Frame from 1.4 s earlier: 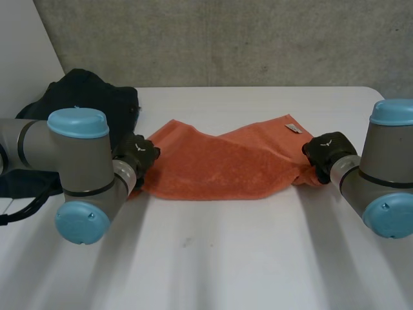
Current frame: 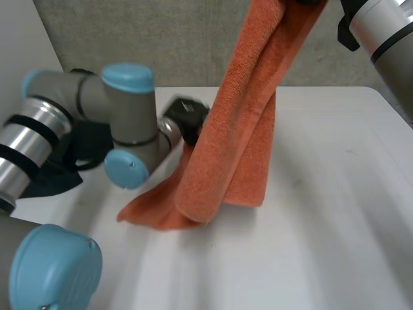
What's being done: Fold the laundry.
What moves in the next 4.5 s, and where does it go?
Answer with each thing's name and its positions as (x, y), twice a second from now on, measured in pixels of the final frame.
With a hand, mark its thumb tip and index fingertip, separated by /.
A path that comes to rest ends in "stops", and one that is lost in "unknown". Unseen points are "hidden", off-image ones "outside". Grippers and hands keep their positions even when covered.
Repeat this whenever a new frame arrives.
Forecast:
orange towel: (224, 133) (219, 100) (219, 114) (220, 140) (223, 154) (228, 150) (239, 76) (244, 53) (227, 146) (225, 146)
left robot hand: (192, 143)/(205, 128) (143, 123)/(153, 106) (131, 145)/(143, 121) (128, 176)/(144, 146) (115, 177)/(131, 146) (89, 131)/(98, 109) outside (116, 63)/(122, 43) (123, 189)/(135, 161) (123, 181)/(134, 154)
right robot hand: (308, 1)/(295, 0) (299, 85)/(285, 68) (308, 133)/(296, 109) (321, 172)/(313, 144) (348, 173)/(341, 147) (396, 116)/(388, 103) outside (381, 52)/(377, 38) (348, 181)/(339, 168) (350, 176)/(342, 164)

